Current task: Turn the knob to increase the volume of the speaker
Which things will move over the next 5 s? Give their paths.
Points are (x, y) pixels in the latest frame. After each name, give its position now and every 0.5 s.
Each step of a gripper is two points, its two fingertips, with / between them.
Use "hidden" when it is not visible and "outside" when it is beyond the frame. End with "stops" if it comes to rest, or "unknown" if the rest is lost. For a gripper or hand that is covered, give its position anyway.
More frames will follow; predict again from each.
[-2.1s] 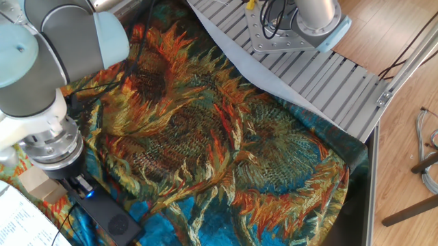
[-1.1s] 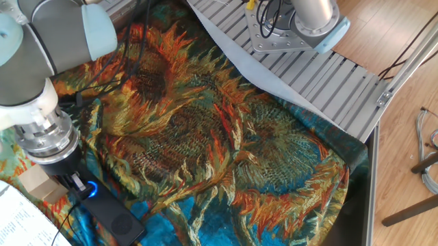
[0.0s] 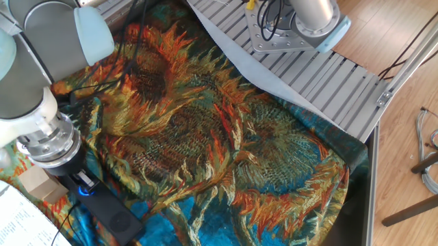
black speaker bar: (90, 189) (88, 190) (87, 191) (86, 192) (85, 194) (84, 195) (83, 196) stops
blue-lit volume knob: (87, 188) (85, 189) (84, 190) (83, 190) (83, 191) (82, 192) (81, 194) (79, 196) stops
gripper: (93, 189)/(83, 180) (91, 189)/(82, 181) (89, 191)/(82, 184) (88, 192)/(81, 185) (86, 191)/(81, 184) (84, 195)/(82, 187) (79, 196)/(78, 187) (79, 201)/(73, 184) (80, 199)/(71, 188) (82, 200)/(68, 191) (78, 204)/(58, 199)

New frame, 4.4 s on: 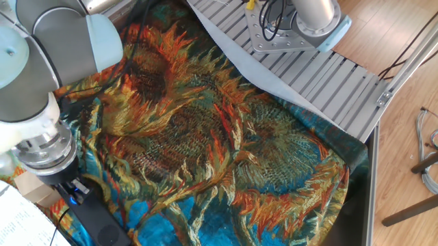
gripper: (82, 200)/(69, 190) (78, 203)/(58, 198) (84, 201)/(61, 200) (88, 196)/(65, 197) (88, 195)/(68, 196) (87, 195)/(69, 196) (86, 195)/(71, 196) (85, 197)/(71, 197) (84, 198)/(71, 197) (85, 199)/(73, 196) (83, 199)/(75, 195)

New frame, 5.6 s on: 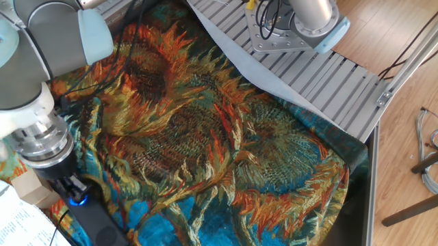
gripper: (83, 198)/(76, 193) (90, 201)/(76, 187) (93, 200)/(82, 189) (93, 195)/(80, 186) (91, 191)/(77, 185) (92, 193)/(79, 188) (95, 190)/(81, 186) (94, 190)/(78, 185) (90, 193)/(71, 190) (90, 201)/(71, 199) (89, 203)/(71, 201)

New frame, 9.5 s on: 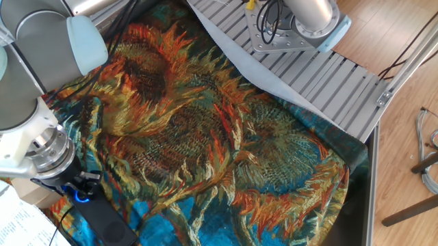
gripper: (92, 195)/(76, 194) (93, 195)/(77, 194) (90, 195)/(79, 195) (88, 195)/(80, 194) (87, 196)/(81, 194) (88, 198)/(82, 195) (89, 199)/(84, 196) (89, 200)/(85, 196) (93, 205)/(81, 193) stops

